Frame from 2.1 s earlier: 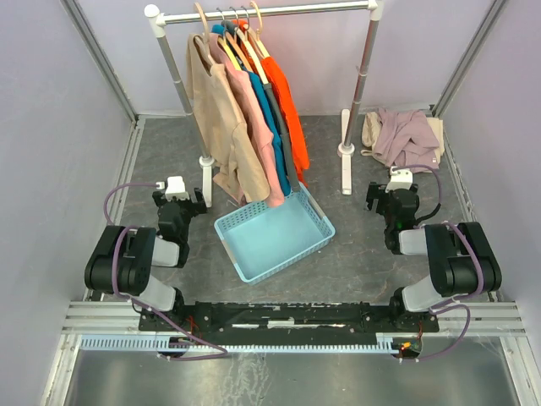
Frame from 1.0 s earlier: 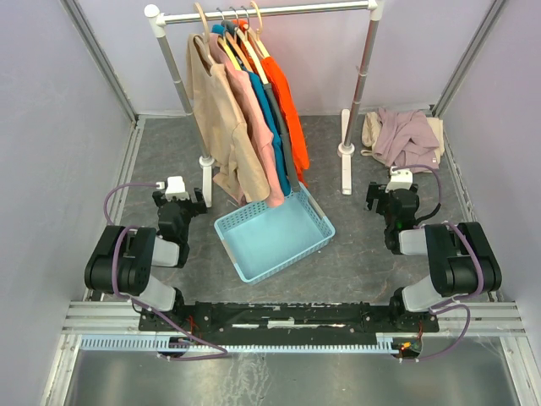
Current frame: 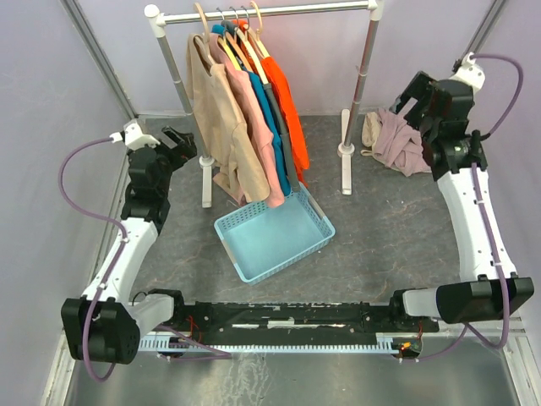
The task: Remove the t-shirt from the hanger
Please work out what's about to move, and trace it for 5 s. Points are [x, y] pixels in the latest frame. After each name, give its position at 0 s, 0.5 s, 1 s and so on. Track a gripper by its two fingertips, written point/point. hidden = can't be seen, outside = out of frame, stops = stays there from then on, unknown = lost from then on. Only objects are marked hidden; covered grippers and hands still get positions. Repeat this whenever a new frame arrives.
orange t-shirt: [282, 107] [282, 107] [282, 107] [282, 107] [282, 107] [283, 107] [283, 105] [283, 103] [293, 104] [315, 109] [327, 120]
light wooden hanger: [257, 42] [257, 42] [257, 42] [257, 42] [257, 42] [257, 42] [260, 41] [264, 39] [277, 38] [306, 40] [318, 51]
robot's left gripper: [167, 149]/[189, 135] [164, 147]/[186, 130] [159, 127]/[183, 112] [169, 122]/[195, 111] [181, 117]/[205, 112] [180, 118]/[204, 115] [184, 117]/[207, 115] [184, 111]/[208, 107] [184, 97]/[209, 90] [205, 75]/[228, 70] [250, 60]/[275, 59]
robot's right gripper: [400, 100]/[430, 116] [373, 106]/[407, 116] [321, 96]/[351, 95] [284, 86]/[307, 82] [272, 80]/[291, 77] [272, 72]/[290, 69] [271, 72]/[283, 70] [273, 70]/[278, 69] [282, 63]/[287, 63] [309, 55]/[314, 54] [320, 80]/[324, 80]

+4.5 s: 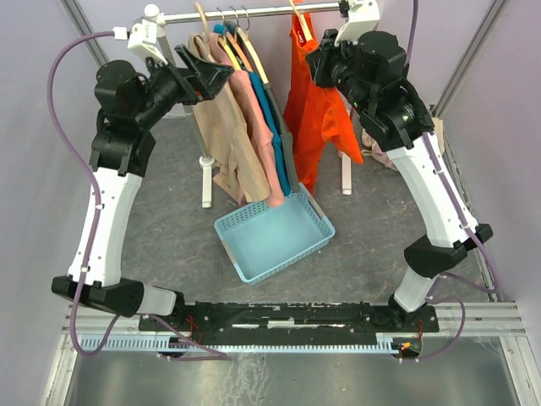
orange t-shirt: [317, 110] [328, 121] [340, 132] [341, 141] [343, 145] [343, 147] [341, 148] [342, 151] [344, 154] [341, 155] [336, 155]
light wooden hanger: [309, 40] [319, 52] [329, 64] [332, 75] [335, 80] [336, 80] [334, 80] [335, 80] [338, 80] [332, 85] [324, 91]
robot's left gripper: [208, 73]/[232, 69] [251, 60]/[276, 59] [279, 54]/[305, 55] [297, 63]/[324, 66] [292, 72]/[320, 73] [302, 69]/[326, 71] [324, 77]/[324, 77] [332, 84]/[332, 84] [333, 100]/[334, 100] [312, 98]/[336, 108] [305, 73]/[331, 92]
robot's right gripper: [309, 56]/[314, 55] [322, 82]/[326, 81] [339, 98]/[342, 97] [339, 110]/[342, 110] [347, 113]/[350, 113] [344, 117]/[347, 117] [344, 117]/[347, 117] [338, 116]/[341, 116] [343, 115]/[345, 115] [344, 113]/[345, 114] [336, 119]/[338, 119]

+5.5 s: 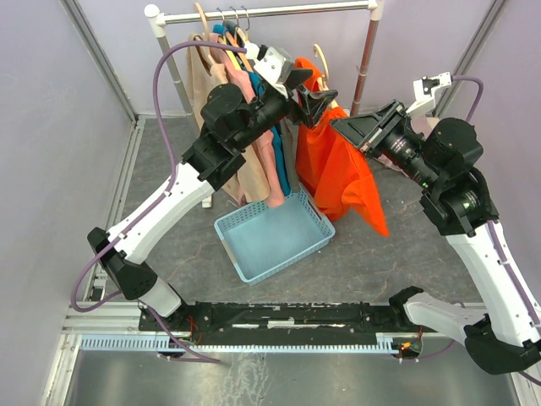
light wooden hanger: [321, 94] [320, 91] [318, 89] [317, 89] [316, 85] [316, 78] [316, 78] [315, 82] [310, 87] [306, 91] [308, 85]
robot's left gripper: [313, 72]/[336, 91] [321, 73]/[331, 83] [325, 76]/[326, 77] [325, 77]/[326, 77] [320, 62]/[321, 63] [322, 52]/[323, 52] [320, 51]/[321, 51] [318, 50]/[319, 51] [311, 62]/[312, 62] [310, 61]/[311, 62] [305, 57]/[306, 57]
robot's right gripper: [332, 122]/[334, 122] [331, 119]/[332, 120] [328, 120]/[329, 121] [331, 120]/[342, 125] [348, 142]/[367, 144] [358, 169]/[376, 170] [366, 186]/[367, 186] [367, 197]/[367, 197] [364, 180]/[364, 180] [361, 183]/[361, 183] [369, 190]/[369, 190]

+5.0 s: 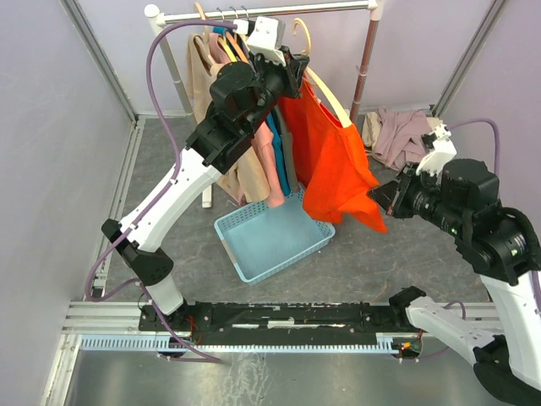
orange t-shirt: [326, 152] [328, 154] [326, 151] [324, 147] [323, 145] [321, 143] [321, 142] [322, 144] [324, 150] [323, 154] [315, 152]
light wooden hanger: [308, 85] [312, 88] [314, 87] [313, 83] [308, 79] [304, 74] [304, 74] [307, 75] [313, 83] [317, 88] [316, 97]
robot's left gripper: [305, 57]/[306, 57] [302, 56]/[303, 56] [304, 48]/[305, 48] [311, 53]/[311, 53] [300, 40]/[301, 40] [299, 39]/[300, 39] [298, 40]/[299, 40] [296, 40]/[297, 40] [297, 38]/[298, 38] [302, 42]/[303, 42] [304, 54]/[305, 54]
robot's right gripper: [370, 191]/[370, 191] [371, 209]/[371, 209] [368, 213]/[368, 213] [359, 171]/[377, 171] [350, 171]/[374, 167] [350, 168]/[374, 162] [354, 168]/[375, 162] [352, 157]/[361, 155] [359, 173]/[359, 173] [362, 190]/[362, 190] [369, 161]/[388, 162]

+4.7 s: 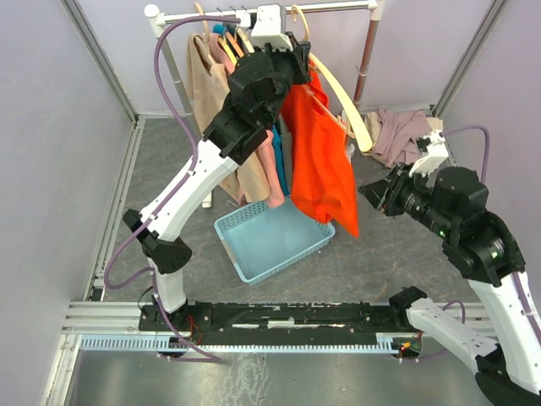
light wooden hanger: [317, 89] [319, 102] [328, 113] [336, 123] [342, 131] [346, 134] [344, 134] [352, 133] [356, 130] stops
robot's left gripper: [304, 43]/[305, 43] [307, 63]/[308, 63] [321, 80]/[322, 80] [336, 92]/[337, 93] [339, 91]/[340, 91] [342, 94]/[343, 94] [340, 95]/[341, 96] [304, 89]/[333, 97] [303, 89]/[327, 103] [323, 97]/[342, 114] [336, 98]/[336, 98]
robot's right gripper: [358, 187]/[364, 187] [381, 140]/[406, 141] [352, 118]/[376, 116] [346, 121]/[369, 119] [343, 131]/[365, 130] [348, 131]/[359, 130] [346, 131]/[350, 130] [351, 129]/[356, 128] [357, 127]/[362, 126] stops

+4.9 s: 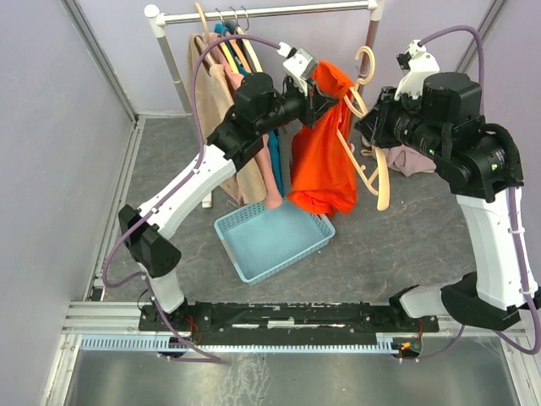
orange t-shirt: [323, 144] [319, 141] [316, 141] [324, 134] [319, 122] [297, 153] [288, 203] [283, 230] [281, 238] stops
light wooden hanger: [358, 128] [367, 133] [383, 137] [401, 129] [400, 130] [395, 133] [390, 137] [382, 141] [368, 140] [353, 127] [343, 111]
robot's left gripper: [337, 99]/[337, 99] [318, 67]/[318, 67] [309, 70]/[309, 70] [321, 69]/[321, 69] [309, 32]/[309, 32] [300, 48]/[300, 48] [303, 135]/[303, 135] [284, 192]/[284, 192] [262, 217]/[262, 217] [249, 236]/[249, 236] [235, 227]/[255, 232]
robot's right gripper: [357, 125]/[362, 124] [368, 134]/[372, 133] [391, 143]/[396, 143] [418, 136]/[424, 136] [400, 132]/[405, 132] [400, 136]/[406, 136] [396, 140]/[401, 140] [388, 144]/[392, 144] [373, 141]/[378, 141] [356, 127]/[361, 126] [345, 109]/[349, 109]

